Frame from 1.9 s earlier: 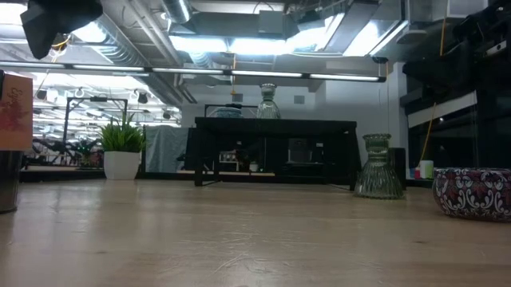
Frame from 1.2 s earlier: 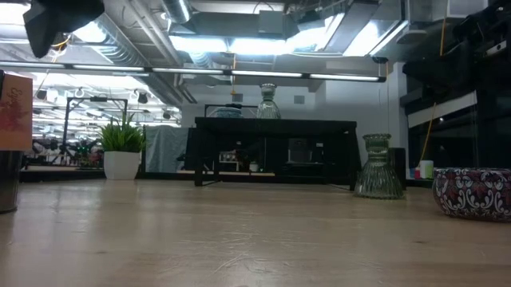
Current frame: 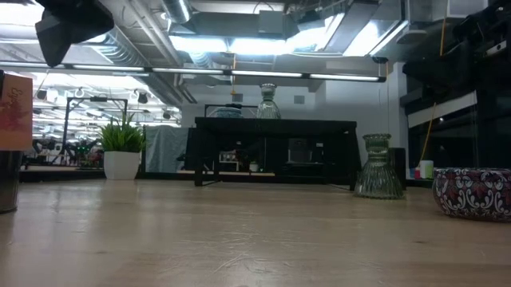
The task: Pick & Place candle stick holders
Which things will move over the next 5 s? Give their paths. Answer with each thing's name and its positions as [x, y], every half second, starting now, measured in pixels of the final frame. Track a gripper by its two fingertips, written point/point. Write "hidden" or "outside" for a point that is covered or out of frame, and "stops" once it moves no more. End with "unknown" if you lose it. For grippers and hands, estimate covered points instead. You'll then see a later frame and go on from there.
glass candle jar with orange tag: [10, 141] [10, 141] [10, 141] [10, 141] [10, 141] [10, 141] [14, 142] [19, 142] [24, 143] [15, 142] [13, 141]
robot's left gripper: [52, 62]/outside [25, 76]/outside [17, 84]/outside [25, 86]/outside [16, 106]/outside [20, 108]/outside [25, 107]/outside [40, 108]/outside [57, 108]/outside [8, 104]/outside [1, 99]/outside

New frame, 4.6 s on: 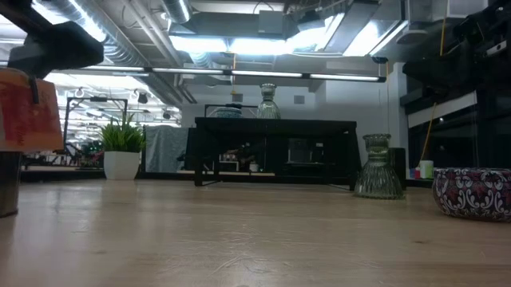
robot's left gripper: [6, 103]/outside outside outside [14, 79]/outside [34, 62]/outside [16, 35]/outside outside outside outside outside outside

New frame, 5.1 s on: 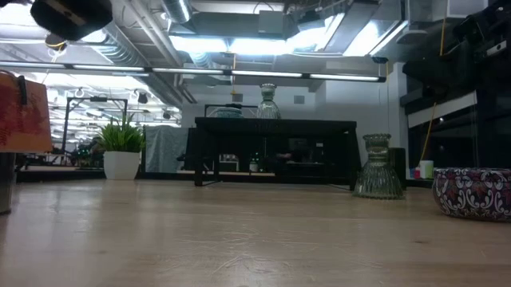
robot's left gripper: outside outside outside [55, 17]/outside [14, 33]/outside [22, 35]/outside [11, 34]/outside outside [5, 73]/outside [21, 84]/outside [11, 89]/outside

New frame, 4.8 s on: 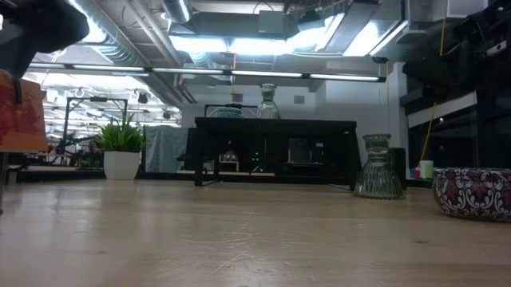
glass candle jar with orange tag: [5, 137] [3, 136] [3, 134] [8, 133] [22, 133] [84, 114] [145, 95] [207, 77] [221, 74] [218, 84] [225, 90]
robot's left gripper: [4, 89]/outside [13, 96]/outside [4, 122]/outside [12, 123]/outside [56, 118]/outside [130, 89]/[75, 51] [187, 78]/[173, 50] [212, 76]/[210, 56] [217, 73]/[227, 61] [215, 80]/[224, 71] [223, 88]/[229, 80]

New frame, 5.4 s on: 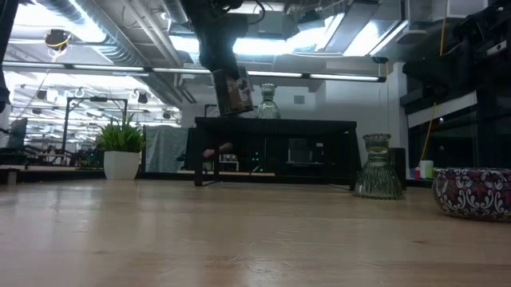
robot's left gripper: [232, 85]/[237, 79] [232, 87]/[238, 80] [234, 87]/[239, 81] [234, 87]/[239, 81] [233, 87]/[239, 81] [237, 85]/[243, 79] [237, 88]/[244, 82] [235, 88]/[242, 81] [238, 85]/[245, 78] [236, 76]/[243, 70] [223, 74]/[228, 69]

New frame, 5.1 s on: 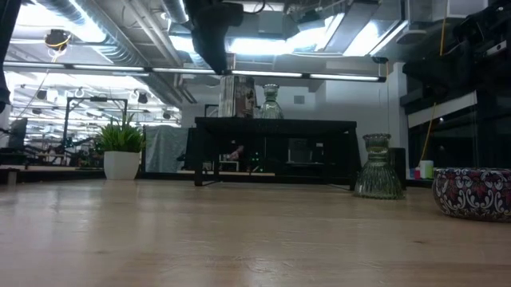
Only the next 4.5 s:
glass candle jar with orange tag: [237, 96] [237, 96] [237, 96] [237, 96] [237, 96] [239, 97] [242, 97] [245, 97] [253, 98] [261, 98]
clear ribbed glass candlestick holder: [271, 103] [271, 103] [271, 103] [271, 103] [271, 103] [272, 103] [274, 103] [277, 104] [282, 104] [287, 104]
robot's left gripper: [221, 74]/[224, 69] [215, 82]/[215, 81] [215, 87]/[215, 87] [214, 87]/[214, 87] [214, 88]/[214, 88] [214, 88]/[214, 88] [215, 88]/[215, 88] [227, 87]/[227, 87] [237, 83]/[237, 83] [238, 80]/[238, 80]

